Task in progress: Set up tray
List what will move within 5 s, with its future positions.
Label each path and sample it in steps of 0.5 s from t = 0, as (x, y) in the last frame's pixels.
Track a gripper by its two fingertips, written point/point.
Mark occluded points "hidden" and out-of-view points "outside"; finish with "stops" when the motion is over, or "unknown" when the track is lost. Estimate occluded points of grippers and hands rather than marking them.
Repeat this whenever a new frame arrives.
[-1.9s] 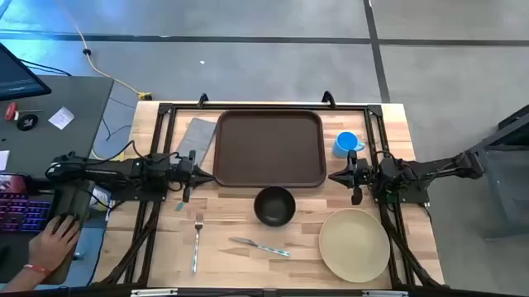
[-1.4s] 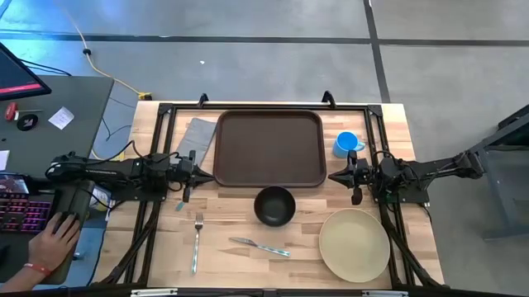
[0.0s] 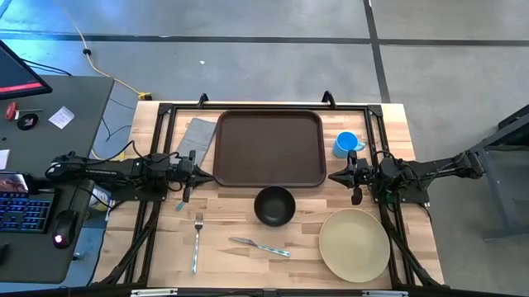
robot's left gripper: (215, 178)/(214, 181) (215, 174)/(215, 177) (206, 149)/(204, 150) (191, 126)/(189, 126) (234, 107)/(234, 108) (225, 108)/(226, 109) (217, 105)/(218, 106) (200, 102)/(201, 104) (196, 94)/(198, 95) (198, 95)/(200, 96) (202, 98)/(204, 99)
robot's right gripper: (328, 177)/(328, 177) (328, 177)/(328, 177) (328, 177)/(328, 177) (328, 176)/(328, 176) (362, 144)/(362, 144) (357, 120)/(357, 120) (337, 97)/(337, 97) (331, 70)/(331, 70) (323, 82)/(323, 82) (327, 121)/(337, 121) (333, 145)/(342, 144)

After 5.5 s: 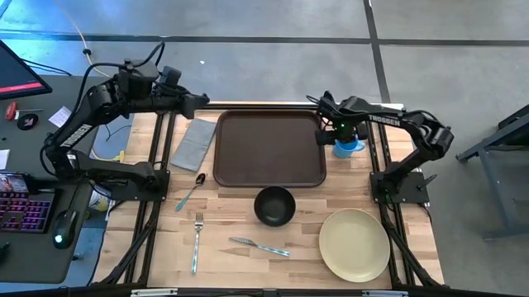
blue mug: (347, 144) (341, 131) (320, 117) (309, 115) stops
robot's left gripper: (208, 99)/(209, 99) (210, 97)/(212, 98) (209, 95)/(211, 96) (211, 99)/(212, 99) (212, 102)/(213, 103) (212, 102)/(213, 103) (212, 102)/(213, 103) (213, 106)/(214, 107) (211, 113)/(212, 115) (210, 121)/(212, 123) (213, 130)/(215, 130)
robot's right gripper: (333, 144)/(341, 144) (335, 138)/(336, 138) (304, 114)/(305, 114) (299, 118)/(299, 118) (299, 118)/(299, 118) (296, 121)/(300, 120) (296, 118)/(304, 115) (312, 169)/(320, 164) (345, 202)/(351, 194) (354, 207)/(356, 198) (355, 206)/(356, 196)

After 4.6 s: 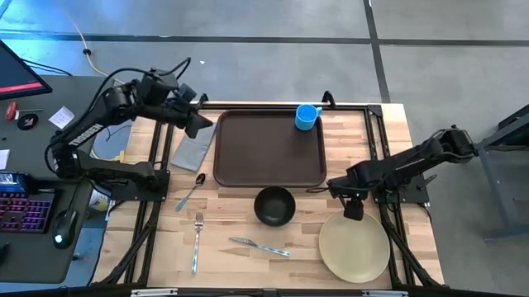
cream plate: (355, 245) (354, 251) (354, 252) (343, 241) (329, 229) (293, 186) (265, 150) (270, 144) (274, 152) (281, 152) (283, 153)
robot's left gripper: (211, 124)/(212, 125) (214, 130)/(216, 131) (216, 140)/(217, 141) (216, 140)/(217, 142) (216, 140)/(217, 142) (218, 139)/(219, 141) (219, 137)/(220, 139) (218, 137)/(219, 139) stops
robot's right gripper: (352, 209)/(353, 200) (352, 209)/(354, 200) (354, 219)/(355, 210) (351, 216)/(352, 215) (350, 205)/(350, 205) (317, 163)/(317, 163) (295, 147)/(295, 147) (299, 141)/(299, 141) (303, 148)/(303, 148) (311, 149)/(312, 149) (310, 149)/(314, 148)

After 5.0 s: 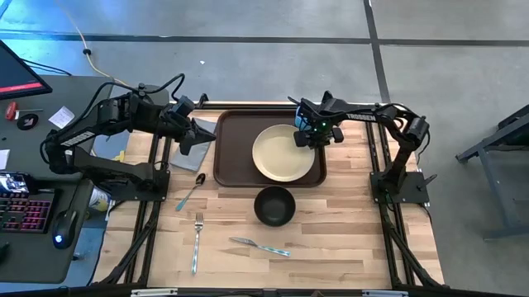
black bowl: (274, 206) (274, 206) (274, 206) (274, 206) (275, 206) (277, 198) (282, 169) (285, 145) (283, 148) (283, 148) (278, 149)
robot's right gripper: (309, 149)/(314, 148) (307, 141)/(313, 140) (292, 176)/(296, 172) (284, 196)/(287, 190) (283, 196)/(286, 190) (285, 194)/(285, 193) (289, 164)/(289, 164) (299, 142)/(299, 142) (298, 144)/(298, 144) (295, 144)/(299, 143) (289, 144)/(294, 143)

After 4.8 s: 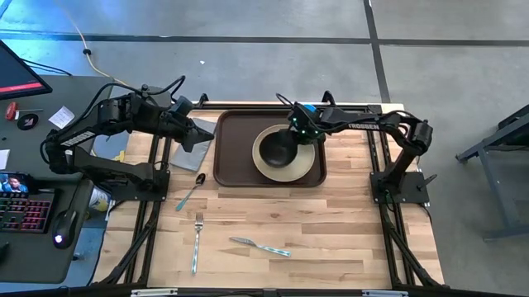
robot's left gripper: (212, 136)/(214, 137) (211, 134)/(212, 135) (216, 132)/(218, 133) (221, 136)/(222, 137) (220, 136)/(221, 137) (218, 138)/(219, 139) (217, 135)/(219, 137) (201, 129)/(204, 130) (196, 118)/(199, 119) (206, 125)/(208, 126) (206, 121)/(211, 126)
robot's right gripper: (288, 143)/(293, 143) (289, 142)/(294, 141) (295, 136)/(299, 135) (292, 147)/(296, 145) (296, 147)/(300, 145) (298, 148)/(303, 146) (298, 140)/(303, 139) (308, 135)/(313, 133) (317, 143)/(321, 140) (331, 146)/(334, 143) (328, 133)/(332, 130)

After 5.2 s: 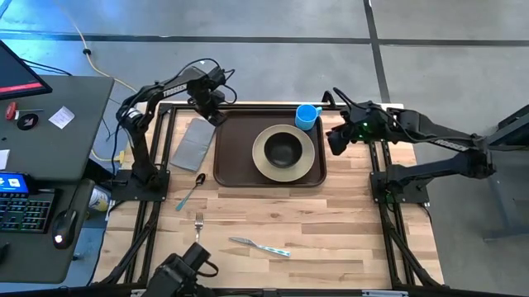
robot's left gripper: (208, 119)/(216, 126) (207, 117)/(214, 124) (208, 118)/(213, 124) (207, 123)/(211, 129) (204, 125)/(208, 130) (199, 128)/(203, 133) (198, 124)/(202, 129) (200, 122)/(201, 129) (200, 129)/(201, 135) (202, 134)/(202, 136) (201, 130)/(202, 131)

